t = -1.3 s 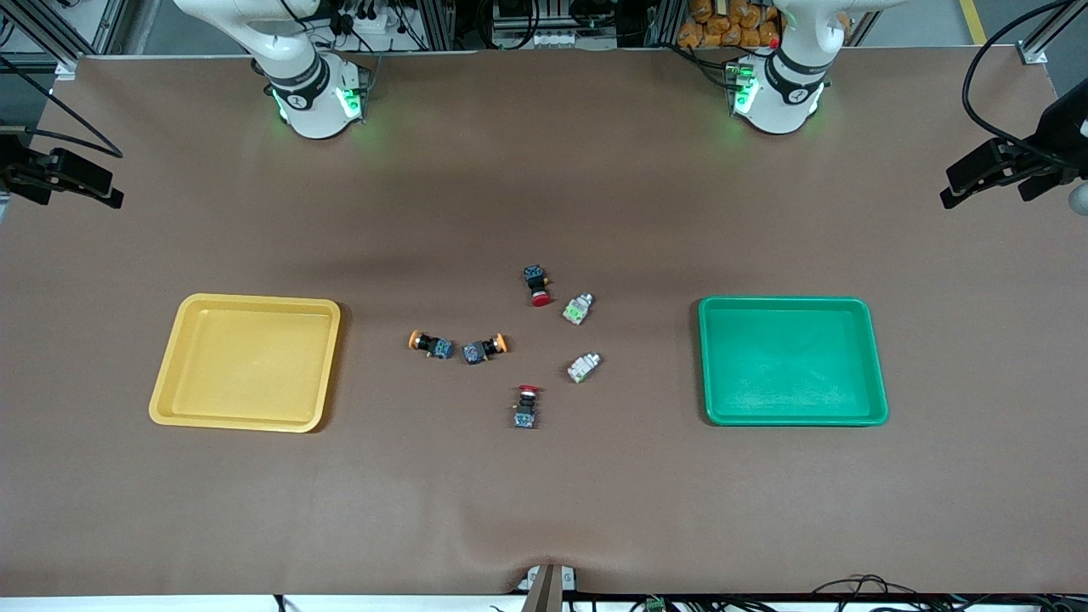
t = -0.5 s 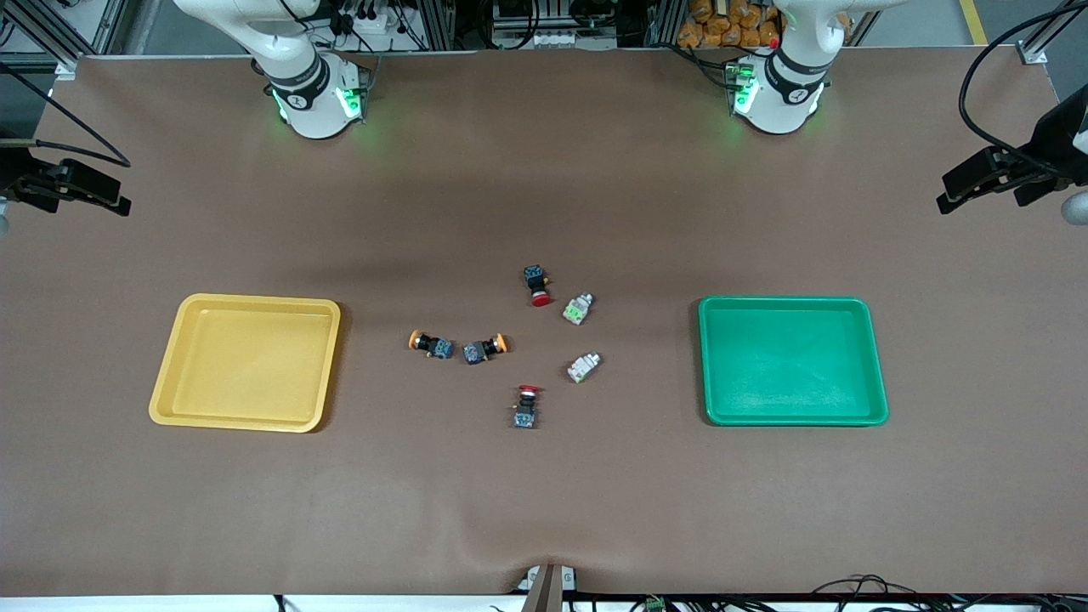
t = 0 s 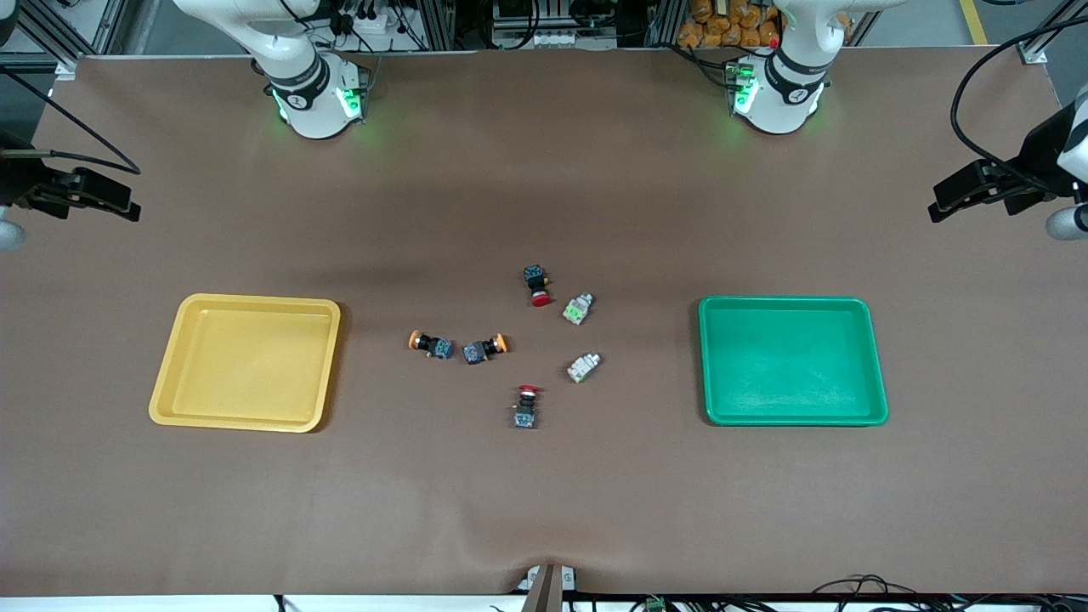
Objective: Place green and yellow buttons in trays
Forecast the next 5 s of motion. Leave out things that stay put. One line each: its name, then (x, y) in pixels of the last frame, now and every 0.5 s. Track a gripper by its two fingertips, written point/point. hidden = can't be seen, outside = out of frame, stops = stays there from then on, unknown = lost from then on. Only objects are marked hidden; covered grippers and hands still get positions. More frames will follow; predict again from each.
robot's left gripper: (934, 218)/(1004, 210) (850, 245)/(915, 238) (712, 301)/(768, 289) (615, 349)/(658, 326) (574, 372)/(608, 345) (570, 380)/(602, 354) (578, 379)/(601, 360) (657, 383)/(684, 363) (773, 372)/(802, 354) (818, 379)/(844, 361) (828, 386)/(867, 361)
robot's right gripper: (72, 213)/(137, 215) (117, 230)/(182, 227) (137, 240)/(201, 235) (184, 272)/(242, 266) (254, 314)/(305, 307) (286, 340)/(334, 334) (312, 353)/(356, 351) (353, 344)/(395, 354) (376, 345)/(420, 359) (378, 354)/(423, 347) (383, 360)/(419, 330)

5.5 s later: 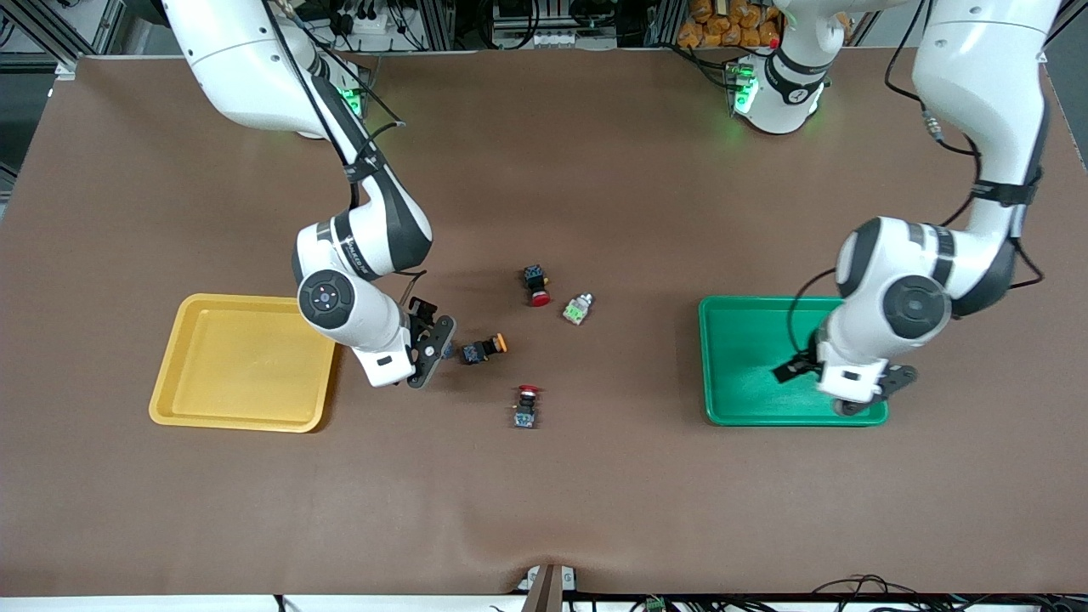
green and white button: (578, 308) (578, 308) (578, 308) (578, 308) (578, 308) hidden hidden hidden hidden (762, 362) (767, 363)
yellow-capped black button: (432, 345) hidden hidden hidden hidden hidden (246, 377) (267, 375) (288, 374) stops
robot's left gripper: (786, 374)/(827, 350) (691, 354)/(729, 326) (589, 331)/(620, 299) (575, 330)/(599, 295) (574, 330)/(597, 296) (570, 325)/(594, 292) (573, 327)/(590, 304) (629, 356)/(649, 332) (720, 379)/(742, 355) (753, 377)/(774, 354) (767, 385)/(799, 352)
robot's right gripper: (409, 369)/(431, 327) (422, 365)/(441, 324) (422, 368)/(440, 330) (425, 361)/(433, 343) (367, 368)/(379, 350) (278, 385)/(294, 369) (209, 387)/(229, 361) (253, 386)/(281, 338) (418, 370)/(432, 319) (478, 374)/(483, 328) (479, 386)/(478, 343)

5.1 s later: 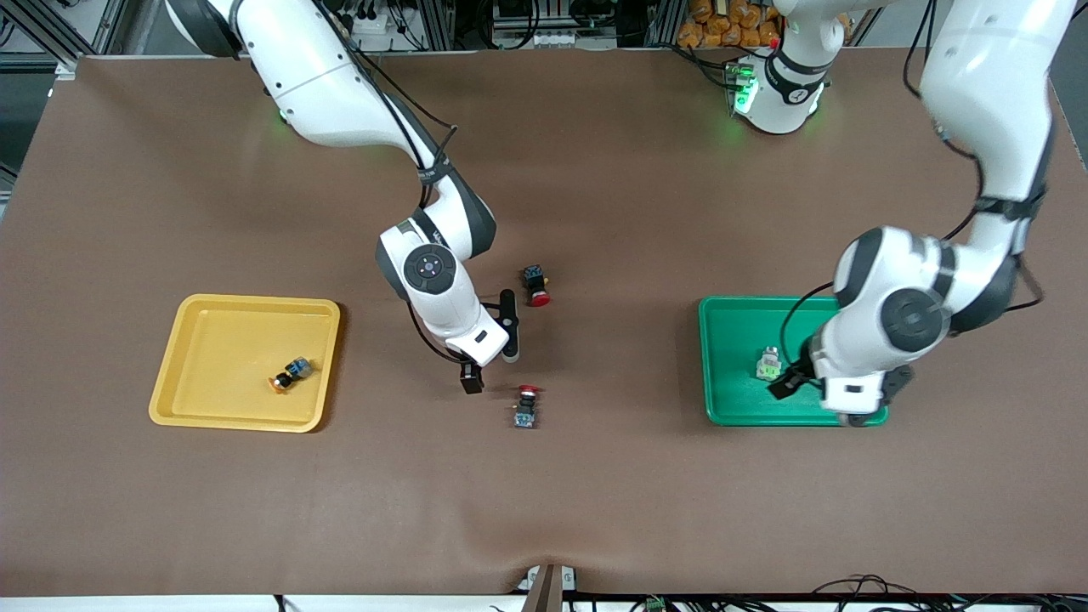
robot's left gripper: (781, 386)/(817, 354) (851, 359)/(900, 330) (897, 338)/(961, 319) (928, 308)/(994, 293) (914, 246)/(988, 234) (938, 207)/(1015, 198) (925, 209)/(999, 201) (927, 207)/(1000, 199) (946, 210)/(1018, 199) stops
robot's right gripper: (479, 385)/(477, 343) (479, 381)/(478, 339) (494, 364)/(495, 323) (489, 358)/(492, 322) (476, 339)/(478, 324) (382, 340)/(389, 324) (212, 357)/(226, 343) (137, 359)/(180, 325) (79, 302)/(139, 263) (29, 214)/(102, 190) (18, 188)/(91, 183)

